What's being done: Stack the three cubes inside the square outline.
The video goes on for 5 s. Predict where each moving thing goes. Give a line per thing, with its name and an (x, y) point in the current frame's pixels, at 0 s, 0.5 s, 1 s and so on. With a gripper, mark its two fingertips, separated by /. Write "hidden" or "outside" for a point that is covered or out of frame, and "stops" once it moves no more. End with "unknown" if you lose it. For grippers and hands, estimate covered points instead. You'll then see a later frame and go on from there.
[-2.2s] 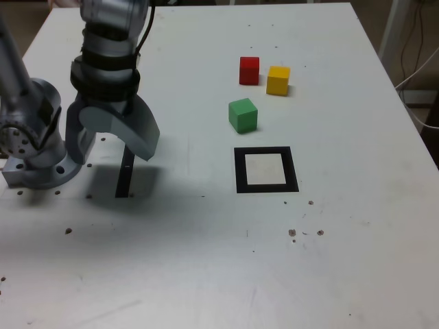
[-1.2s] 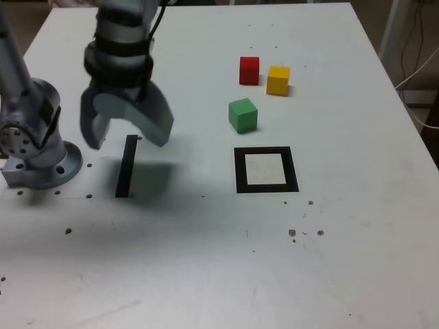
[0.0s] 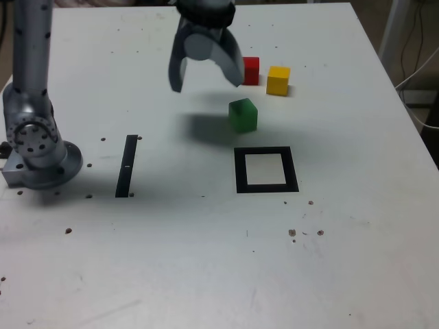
red cube: (249, 71) (249, 71) (249, 71) (249, 71) (249, 71) (245, 71) (237, 71) (232, 70) (232, 62) (232, 64) (233, 84)
gripper: (234, 101)/(181, 86) (257, 83)/(207, 70) (265, 72)/(217, 60) (265, 70)/(220, 58) (264, 80)/(221, 67) (252, 79)/(223, 71) (238, 75)/(225, 70) (238, 75)/(224, 70) (240, 63)/(226, 58) (242, 59)/(226, 55) (241, 89)/(223, 84)

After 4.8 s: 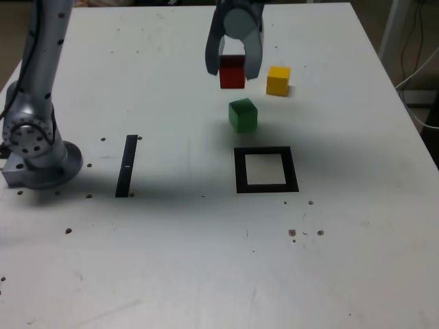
red cube: (233, 72) (233, 102) (244, 125) (255, 147) (261, 159) (263, 162) stops
gripper: (240, 77)/(223, 72) (241, 108)/(223, 102) (251, 130)/(233, 124) (263, 153)/(245, 148) (275, 167)/(249, 159) (301, 177)/(245, 157) (300, 167)/(244, 148) (300, 121)/(243, 104) (303, 89)/(250, 73) (305, 78)/(257, 61) (298, 98)/(261, 83)

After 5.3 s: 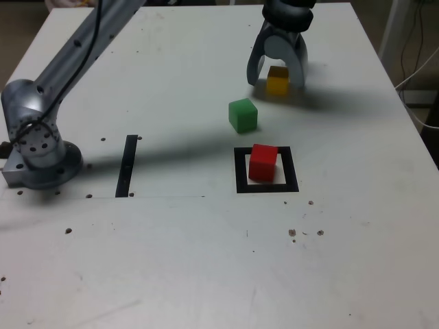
yellow cube: (278, 81) (275, 76) (272, 71) (270, 66) (250, 86) (249, 113) (259, 137) (262, 140) (267, 142) stops
gripper: (279, 91)/(262, 84) (277, 89)/(263, 83) (277, 88)/(263, 83) (279, 76)/(263, 70) (260, 96)/(241, 90) (258, 124)/(239, 118) (266, 148)/(247, 141) (271, 154)/(252, 147) (300, 162)/(254, 145) (309, 165)/(250, 141) (305, 152)/(244, 129)

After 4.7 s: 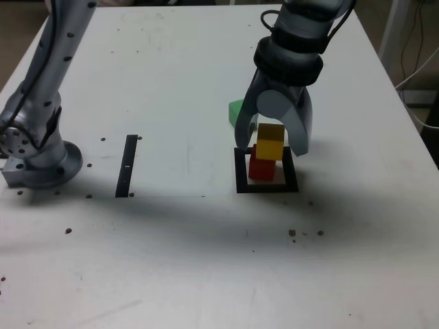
green cube: (243, 115) (243, 115) (243, 115) (243, 115) (243, 115) (243, 115) (243, 115) (240, 115) (236, 113) (237, 102) (248, 91)
gripper: (309, 165)/(249, 141) (297, 136)/(237, 115) (273, 106)/(217, 91) (263, 100)/(212, 90) (261, 112)/(213, 102) (262, 124)/(217, 114) (252, 130)/(220, 123) (239, 126)/(224, 122) (239, 125)/(225, 121) (238, 112)/(222, 108) (255, 101)/(238, 97)

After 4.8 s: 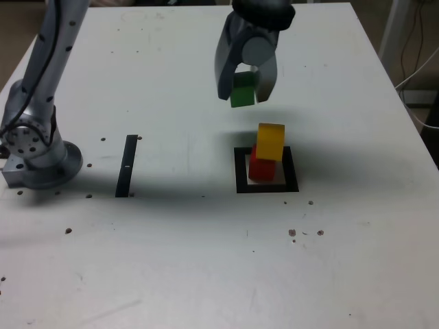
green cube: (242, 90) (256, 93) (266, 107) (270, 109) (268, 113) (270, 119) stops
gripper: (246, 100)/(229, 96) (262, 105)/(244, 101) (271, 117)/(253, 112) (278, 121)/(260, 115) (274, 125)/(256, 119) (312, 138)/(251, 118) (313, 138)/(250, 117) (302, 108)/(235, 90) (227, 112)/(164, 89) (167, 126)/(105, 104) (166, 152)/(107, 137)

